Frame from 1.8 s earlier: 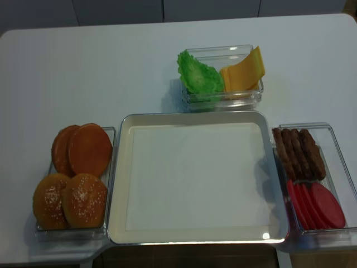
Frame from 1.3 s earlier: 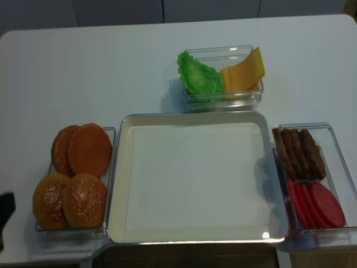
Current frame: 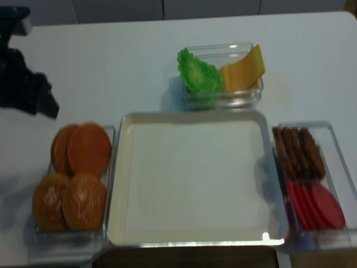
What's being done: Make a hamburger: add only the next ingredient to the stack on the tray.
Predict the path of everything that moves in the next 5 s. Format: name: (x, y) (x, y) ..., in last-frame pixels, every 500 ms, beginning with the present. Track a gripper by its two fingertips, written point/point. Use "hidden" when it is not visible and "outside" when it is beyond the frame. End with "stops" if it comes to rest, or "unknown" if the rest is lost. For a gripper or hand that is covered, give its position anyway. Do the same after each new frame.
plain bottom bun: (70, 152) (70, 152) (70, 152) (71, 152) (71, 151) (71, 151) (71, 146) (67, 121) (67, 83) (110, 97) (156, 134)
black robot gripper: (56, 117)/(37, 113) (60, 125)/(44, 122) (64, 134)/(51, 131) (67, 139)/(56, 137) (68, 139)/(60, 137) (69, 139)/(63, 138) (67, 134)/(61, 133) (59, 108)/(53, 106) (57, 71)/(51, 69) (104, 88)/(97, 86) (165, 141)/(155, 134)

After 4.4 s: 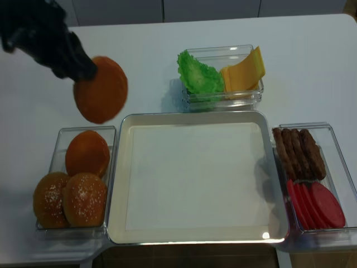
plain bottom bun: (101, 90) (147, 127) (175, 137) (185, 147) (191, 159) (192, 165) (194, 170) (196, 175) stops
black robot gripper: (92, 77)/(85, 76) (153, 130)/(144, 124) (197, 162)/(187, 152) (209, 173)/(200, 164) (211, 179)/(206, 173) (214, 185)/(208, 177) (216, 190)/(210, 181) (216, 190)/(208, 183) (193, 155)/(174, 159) (116, 92)/(103, 101) (35, 115)/(26, 121)

